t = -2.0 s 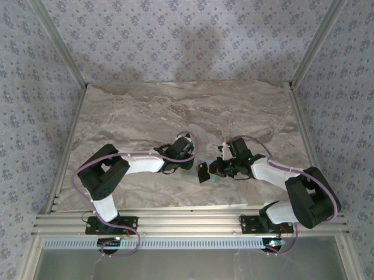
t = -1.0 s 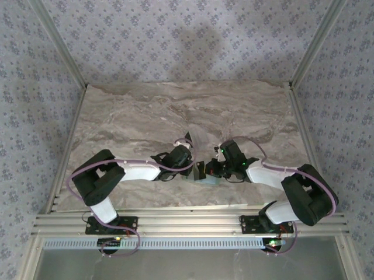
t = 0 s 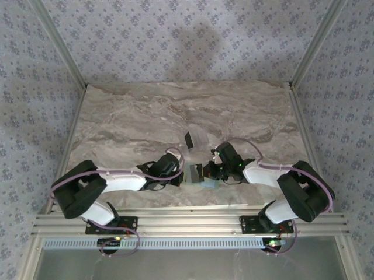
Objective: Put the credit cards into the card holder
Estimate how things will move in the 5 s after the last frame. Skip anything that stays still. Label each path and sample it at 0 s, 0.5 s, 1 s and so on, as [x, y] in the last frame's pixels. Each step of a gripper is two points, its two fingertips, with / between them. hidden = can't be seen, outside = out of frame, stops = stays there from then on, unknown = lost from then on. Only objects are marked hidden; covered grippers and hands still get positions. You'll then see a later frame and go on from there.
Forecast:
robot's right gripper: [203, 174]/[203, 174] [199, 177]/[200, 177] [196, 177]/[201, 177] [206, 172]/[213, 171] [210, 174]/[219, 172] [212, 173]/[216, 173] [204, 170]/[206, 170] [195, 172]/[202, 170] [193, 173]/[205, 170] [196, 175]/[212, 172] [207, 173]/[221, 172]

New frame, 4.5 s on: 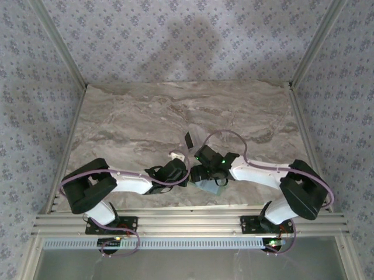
robot's left gripper: [186, 174]/[188, 175] [186, 174]/[188, 175] [186, 174]/[188, 175] [187, 174]/[189, 174] [187, 174]/[189, 174] [187, 174]/[189, 174] [179, 179]/[183, 179] [172, 173]/[177, 174] [161, 160]/[166, 159] [165, 149]/[169, 147] [176, 143]/[179, 141]
robot's right gripper: [196, 175]/[213, 172] [207, 173]/[222, 172] [217, 171]/[227, 171] [213, 175]/[221, 174] [215, 174]/[215, 174] [205, 173]/[206, 173] [193, 164]/[195, 164] [194, 151]/[203, 151] [186, 135]/[195, 133] [189, 141]/[193, 140] [191, 140]/[191, 140]

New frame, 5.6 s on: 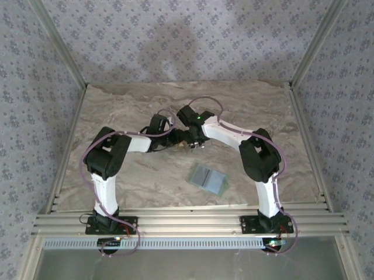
robot's left gripper: [183, 139]/[186, 137] [185, 138]/[188, 137] [186, 138]/[189, 137] [187, 138]/[190, 136] [188, 137]/[191, 136] stops

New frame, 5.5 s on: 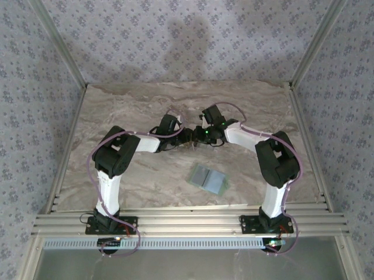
black credit card: [195, 138] [195, 138] [196, 138] [197, 138] [197, 138] [197, 138] [197, 138] [198, 138] [199, 138] [200, 137] [203, 137]
robot's right gripper: [193, 139]/[196, 139] [192, 136]/[195, 137] [193, 136]/[195, 136] [195, 136]/[195, 136] [195, 138]/[198, 138] [196, 138]/[200, 139] [195, 139]/[199, 140] [197, 139]/[198, 139] [200, 139]/[200, 140] [201, 137]/[201, 137] [206, 133]/[206, 133]

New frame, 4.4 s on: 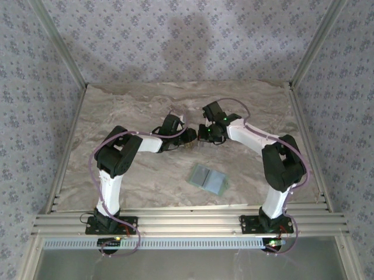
black credit card: [200, 137] [203, 137] [206, 139] [209, 140] [212, 139] [213, 139] [208, 138] [206, 138] stops
robot's right gripper: [201, 138]/[201, 138] [204, 135]/[205, 135] [211, 142]/[211, 142] [216, 142]/[216, 142] [217, 141]/[218, 141] [216, 138]/[216, 138] [212, 140]/[213, 140] [205, 138]/[208, 139] [201, 139]/[204, 140] [203, 140]/[208, 141] [205, 140]/[209, 140]

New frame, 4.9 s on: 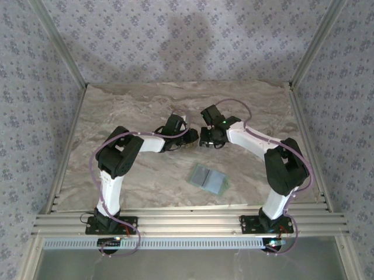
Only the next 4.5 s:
black credit card: [203, 138] [203, 138] [203, 138] [203, 138] [203, 138] [203, 138] [204, 138] [205, 138] [209, 139] [213, 140]
robot's left gripper: [194, 137]/[198, 136] [194, 137]/[198, 136] [195, 137]/[198, 136] [195, 137]/[198, 136] [195, 137]/[198, 136] [195, 137]/[198, 136] [195, 137]/[198, 136] [195, 138]/[198, 138] [194, 145]/[198, 145] [204, 135]/[209, 135]
robot's right gripper: [204, 139]/[209, 140] [206, 141]/[207, 141] [206, 141]/[207, 141] [205, 141]/[208, 142] [205, 141]/[207, 142] [206, 143]/[206, 143] [203, 140]/[209, 141] [208, 140]/[208, 140] [215, 143]/[216, 143] [219, 143]/[219, 143]

